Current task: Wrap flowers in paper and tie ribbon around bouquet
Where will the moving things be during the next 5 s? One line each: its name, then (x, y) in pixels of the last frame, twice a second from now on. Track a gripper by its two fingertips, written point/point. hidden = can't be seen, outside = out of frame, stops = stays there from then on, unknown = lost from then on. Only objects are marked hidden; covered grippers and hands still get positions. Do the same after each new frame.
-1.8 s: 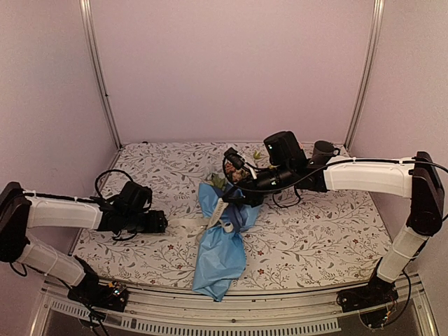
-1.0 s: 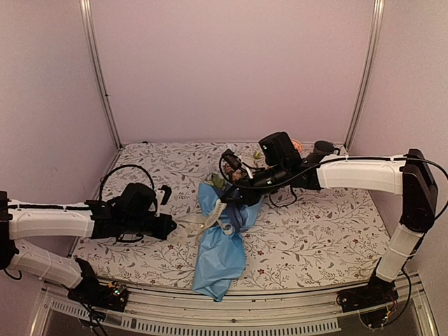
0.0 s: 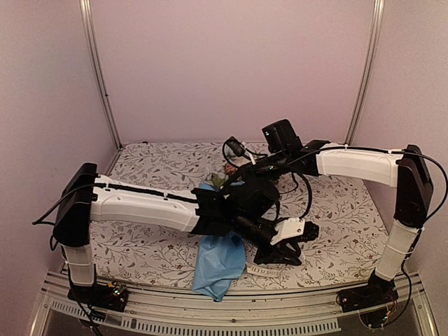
cream printed ribbon: (245, 248) (240, 239) (235, 237) (231, 237) stops
robot's left gripper: (301, 256)/(300, 265) (249, 211)/(251, 242) (192, 200)/(207, 220) (195, 198)/(209, 212) (207, 200)/(207, 200) (204, 206)/(204, 206) (204, 206)/(204, 206) (203, 206)/(203, 206) (200, 213)/(200, 213) (199, 218)/(199, 219) (197, 219)/(197, 219)
robot's right gripper: (225, 187)/(225, 187) (218, 193)/(218, 193) (201, 192)/(201, 192) (197, 195)/(197, 195) (197, 193)/(198, 193) (214, 207)/(216, 207) (212, 211)/(214, 210) (216, 219)/(218, 217) (215, 217)/(215, 217) (209, 213)/(212, 211) (209, 224)/(213, 221)

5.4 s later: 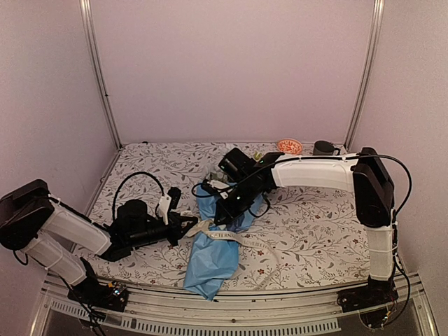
robot's left gripper: (197, 219)/(197, 219) (197, 220)/(197, 220) (177, 211)/(192, 217) (182, 204)/(190, 215) (212, 232)/(215, 247) (216, 232)/(218, 242) (217, 226)/(220, 241) (215, 230)/(215, 230) (210, 220)/(210, 220) (213, 219)/(213, 219) (213, 217)/(213, 218)
robot's right gripper: (216, 224)/(216, 223) (210, 219)/(210, 219) (212, 218)/(213, 218) (215, 216)/(215, 216) (215, 215)/(215, 215) (215, 215)/(215, 215) (216, 214)/(216, 214) (217, 216)/(217, 216) (215, 220)/(215, 220) (215, 214)/(221, 214) (216, 199)/(216, 199)

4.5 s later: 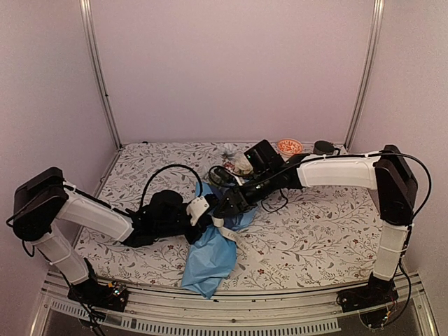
robot's left gripper: (213, 219)/(213, 219) (213, 217)/(213, 218) (211, 215)/(211, 215) (209, 215)/(209, 215) (210, 215)/(210, 215) (210, 214)/(211, 214) (209, 216)/(209, 216) (210, 218)/(210, 218) (213, 218)/(213, 218) (213, 217)/(213, 218) (204, 208)/(208, 214)
robot's right gripper: (215, 214)/(221, 214) (216, 199)/(216, 199) (214, 215)/(215, 214) (210, 214)/(213, 213) (209, 218)/(214, 215) (211, 220)/(213, 219) (211, 211)/(215, 209) (215, 212)/(217, 211) (212, 221)/(217, 219) (213, 220)/(214, 220) (215, 214)/(215, 214)

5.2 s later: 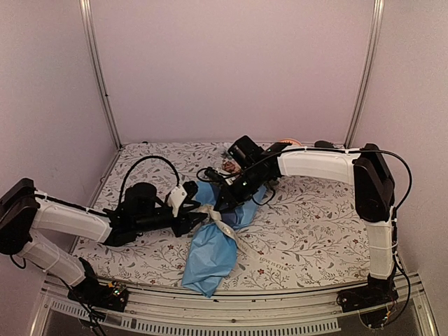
flower bouquet in blue paper: (225, 220) (225, 220) (225, 220) (225, 220) (225, 220) (225, 220) (225, 220) (225, 220) (225, 220) (228, 219) (236, 221)
robot's left gripper: (200, 205)/(207, 215) (185, 204)/(199, 219) (181, 218)/(196, 232) (184, 220)/(197, 232) (191, 225)/(191, 225) (181, 217)/(196, 231) (193, 219)/(200, 227) (193, 218)/(193, 218) (190, 231)/(190, 232) stops
robot's right gripper: (215, 212)/(216, 212) (216, 205)/(216, 205) (217, 207)/(217, 207) (217, 206)/(217, 206) (217, 206)/(217, 206) (218, 203)/(218, 203) (220, 207)/(220, 207) (221, 206)/(221, 206) (239, 216)/(239, 216) (260, 242)/(260, 242) (280, 237)/(280, 237)

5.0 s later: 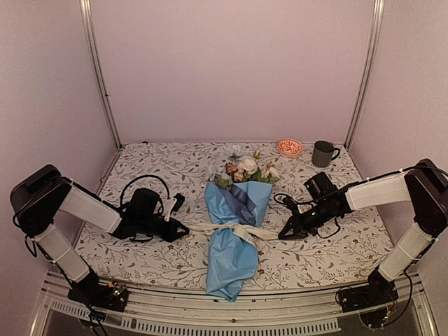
robot's left gripper: (187, 231)/(187, 231) (185, 232)/(185, 232) (186, 233)/(186, 233) (185, 233)/(185, 233) (185, 233)/(185, 233) (185, 233)/(185, 233) (185, 233)/(185, 233) (185, 227)/(185, 227) (184, 220)/(185, 220) (185, 227)/(185, 227) (186, 228)/(187, 229)
robot's right gripper: (280, 237)/(280, 237) (293, 228)/(294, 228) (279, 225)/(285, 228) (257, 237)/(271, 226) (259, 237)/(264, 230) (259, 237)/(263, 232) (260, 242)/(264, 237) (265, 244)/(265, 244) (271, 254)/(271, 254) (277, 259)/(277, 259) (276, 257)/(280, 256)

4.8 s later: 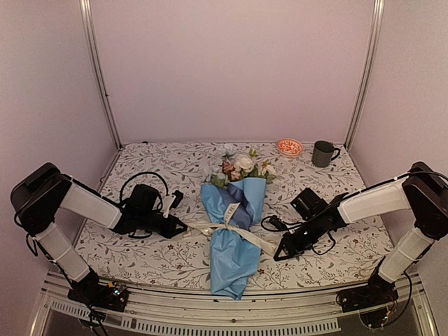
cream printed ribbon: (231, 230) (227, 226) (228, 228) (228, 228) (227, 227) (222, 227) stops
robot's left gripper: (185, 227)/(185, 227) (193, 228)/(193, 228) stops
robot's right gripper: (278, 259)/(278, 259) (267, 217)/(276, 214) (246, 186)/(259, 183) (212, 209)/(226, 205) (213, 207)/(213, 207) (207, 238)/(208, 236) (235, 221)/(249, 205) (269, 236)/(283, 229) (258, 242)/(273, 230) (254, 239)/(267, 227) (260, 231)/(260, 231)

